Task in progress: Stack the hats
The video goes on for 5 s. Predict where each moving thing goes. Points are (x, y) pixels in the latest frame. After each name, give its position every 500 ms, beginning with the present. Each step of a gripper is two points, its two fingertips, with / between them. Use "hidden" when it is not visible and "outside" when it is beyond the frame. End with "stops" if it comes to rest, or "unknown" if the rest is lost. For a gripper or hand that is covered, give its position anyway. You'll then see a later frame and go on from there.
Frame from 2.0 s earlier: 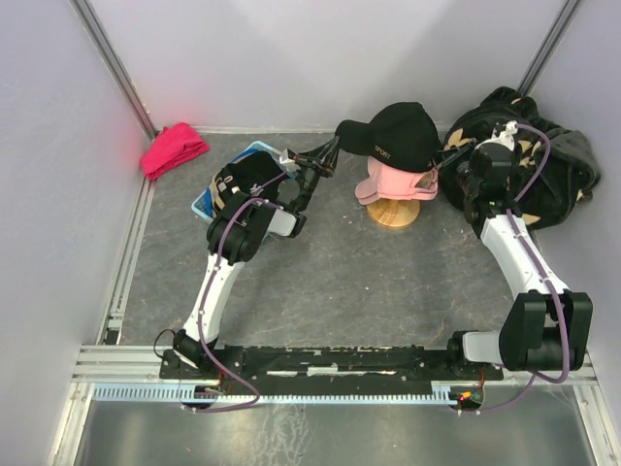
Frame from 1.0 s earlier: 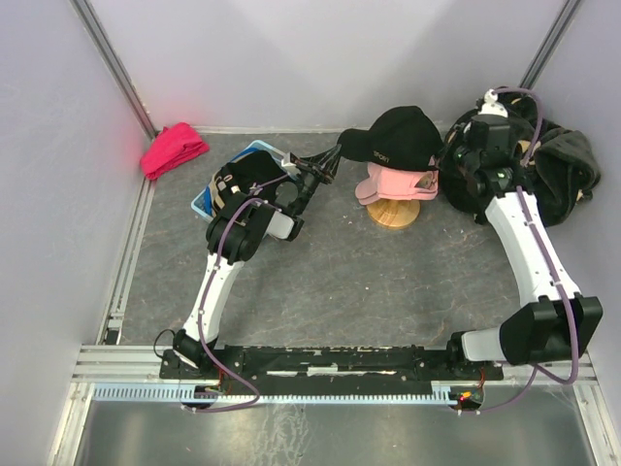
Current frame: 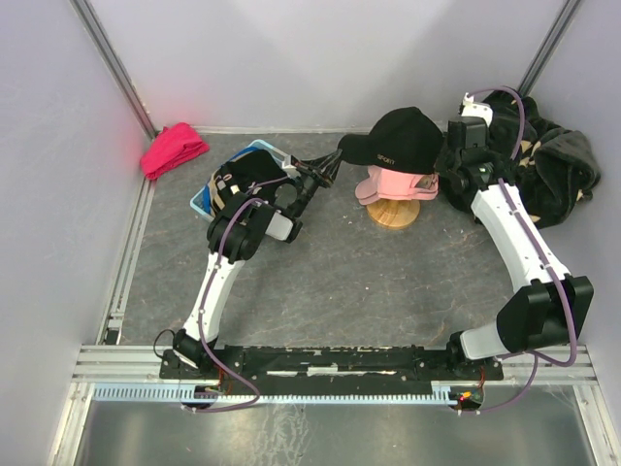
black SPORT cap: (397, 142) (398, 145) (395, 150) (390, 156) (388, 160) (392, 162) (394, 165) (394, 168) (397, 176) stops
black cap with white logo: (251, 180) (250, 181) (249, 181) (249, 182) (249, 183) (249, 183) (249, 183) (249, 183) (249, 183) (246, 185) (241, 188)
robot's left gripper: (341, 151)/(341, 151) (340, 159)/(340, 159) (336, 166)/(336, 165) (333, 174)/(332, 173) (331, 179)/(331, 178) (336, 181)/(336, 181) (339, 185)/(339, 185) (339, 190)/(339, 189) (337, 206)/(337, 206) (329, 214)/(329, 214) (320, 215)/(320, 215)
robot's right gripper: (451, 162)/(451, 162) (458, 160)/(458, 160) (453, 169)/(453, 169) (447, 173)/(447, 173) (444, 175)/(444, 175) (444, 177)/(444, 177) (443, 179)/(443, 179) (442, 183)/(442, 183) (447, 191)/(447, 191) (448, 186)/(455, 189) (450, 181)/(460, 184)

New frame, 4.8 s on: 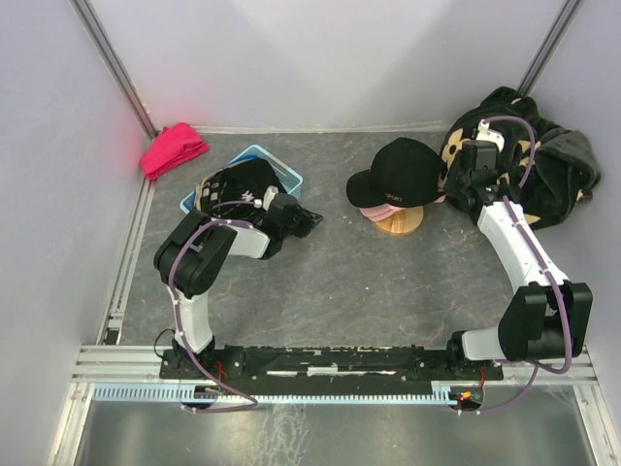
robot's left gripper: (320, 217)/(320, 217) (323, 206)/(324, 205) (330, 171)/(333, 167) (357, 125)/(362, 121) (399, 124)/(405, 123) (421, 154)/(427, 156) (420, 154)/(426, 155) (420, 153)/(426, 155) (421, 153)/(427, 154) (420, 154)/(427, 155) (412, 141)/(420, 142)
robot's right gripper: (450, 182)/(460, 185) (449, 177)/(459, 181) (450, 178)/(461, 182) (450, 190)/(460, 194) (449, 191)/(459, 195) (450, 190)/(459, 195) (451, 184)/(463, 190) (459, 174)/(471, 182) (456, 171)/(467, 179) stops

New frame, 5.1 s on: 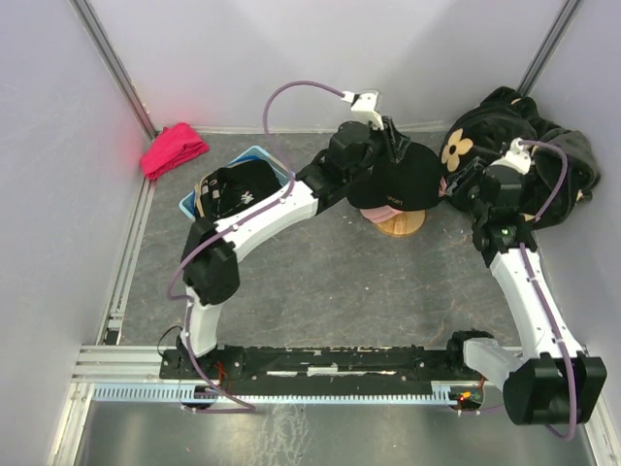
black SPORT cap: (398, 179) (398, 179) (398, 179) (398, 179) (393, 178) (378, 178) (355, 180) stops
pink cap: (400, 193) (400, 193) (400, 193) (400, 193) (395, 193) (381, 194) (360, 197) stops
wooden hat stand: (399, 216) (399, 216) (399, 216) (399, 216) (395, 214) (381, 214) (362, 215) stops
robot's left gripper: (399, 137)/(409, 138) (321, 143)/(332, 141) (297, 164)/(307, 161) (286, 157)/(294, 153) (280, 154)/(288, 149) (273, 151)/(281, 146) (259, 157)/(270, 149) (255, 152)/(269, 140) (237, 142)/(257, 123) (218, 174)/(243, 158) (193, 199)/(217, 180)
robot's right gripper: (451, 177)/(462, 184) (439, 234)/(439, 234) (425, 244)/(425, 244) (429, 224)/(429, 224) (424, 212)/(424, 212) (410, 203)/(410, 203) (382, 203)/(382, 203) (389, 201)/(391, 204) (406, 187)/(410, 191) (388, 184)/(395, 186) (385, 186)/(392, 188)

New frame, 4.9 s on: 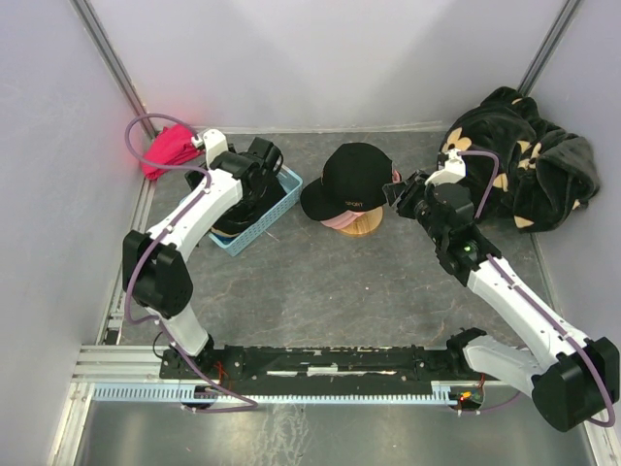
robot's left gripper: (193, 198)/(217, 179) (195, 213)/(219, 194) (201, 219)/(220, 204) (206, 216)/(218, 206) (212, 214)/(212, 214) (211, 190)/(211, 190) (228, 163)/(228, 163) (236, 155)/(236, 155) (240, 158)/(240, 158) (242, 160)/(242, 160) (242, 162)/(242, 162)
robot's right gripper: (385, 186)/(393, 188) (383, 186)/(391, 188) (381, 187)/(389, 188) (381, 187)/(389, 188) (379, 188)/(387, 189) (361, 187)/(371, 187) (291, 186)/(301, 179) (254, 188)/(263, 178) (243, 186)/(251, 174) (247, 181)/(255, 168) (245, 178)/(252, 162)

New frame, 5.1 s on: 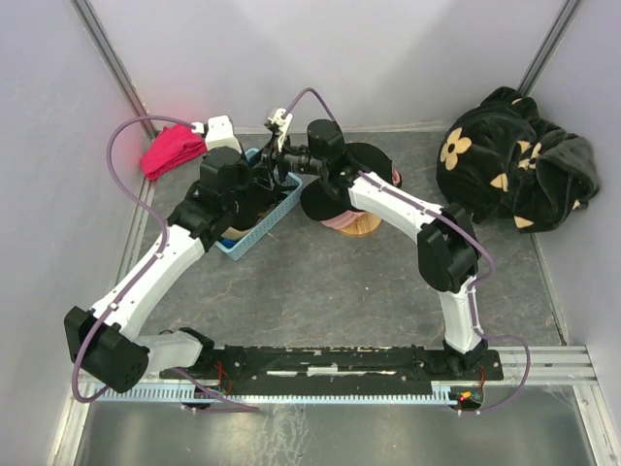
black cap with white logo: (248, 191) (248, 191) (250, 190) (253, 182) (259, 160) (263, 150) (265, 143) (268, 136) (265, 137) (268, 138) (291, 131)
robot's left gripper: (242, 161)/(242, 161) (243, 160)/(243, 160) (217, 171)/(231, 163) (210, 179)/(224, 168) (214, 184)/(230, 170) (231, 196)/(249, 186) (262, 189)/(285, 188) (265, 197)/(294, 198) (252, 197)/(279, 192) (260, 186)/(261, 185) (265, 177)/(267, 177)
robot's right gripper: (243, 177)/(249, 162) (245, 178)/(245, 177) (246, 174)/(246, 174) (258, 164)/(258, 164) (274, 123)/(274, 123) (276, 101)/(276, 101) (270, 96)/(270, 96) (263, 105)/(263, 105) (274, 102)/(274, 102) (292, 114)/(292, 114) (326, 123)/(326, 123)

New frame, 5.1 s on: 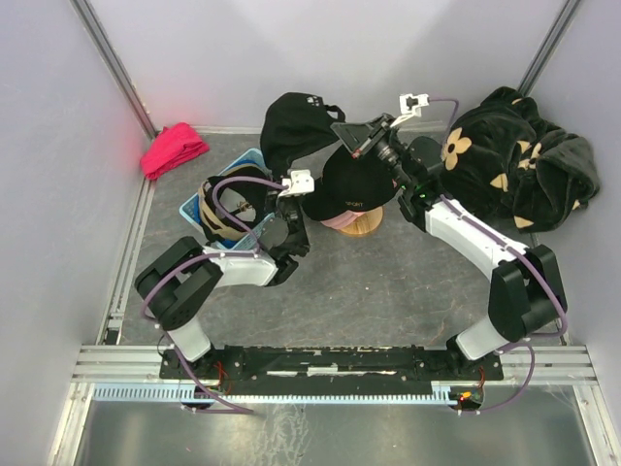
black SPORT cap: (350, 181) (350, 181) (350, 181) (350, 182) (351, 184) (354, 187) (356, 188) (357, 188) stops
pink cap: (356, 197) (356, 197) (356, 197) (356, 198) (357, 201) (360, 204) (362, 204) stops
black cap with white logo: (296, 129) (329, 136) (343, 148) (346, 159) (349, 167) (352, 173) (340, 167) (346, 168) (350, 169) stops
robot's left gripper: (271, 172)/(272, 172) (297, 166)/(298, 167) (307, 176)/(308, 177) (305, 180)/(306, 181) (308, 191)/(308, 191) (311, 197)/(311, 198) (304, 196)/(305, 197) (312, 197)/(313, 197) (316, 196)/(317, 196) stops
robot's right gripper: (336, 124)/(336, 124) (370, 129)/(370, 129) (382, 148)/(382, 148) (385, 159)/(385, 159) (386, 171)/(386, 171) (389, 181)/(389, 181) (409, 176)/(414, 180) (410, 148)/(420, 153) (392, 149)/(403, 153) (385, 156)/(396, 159) (393, 158)/(394, 158)

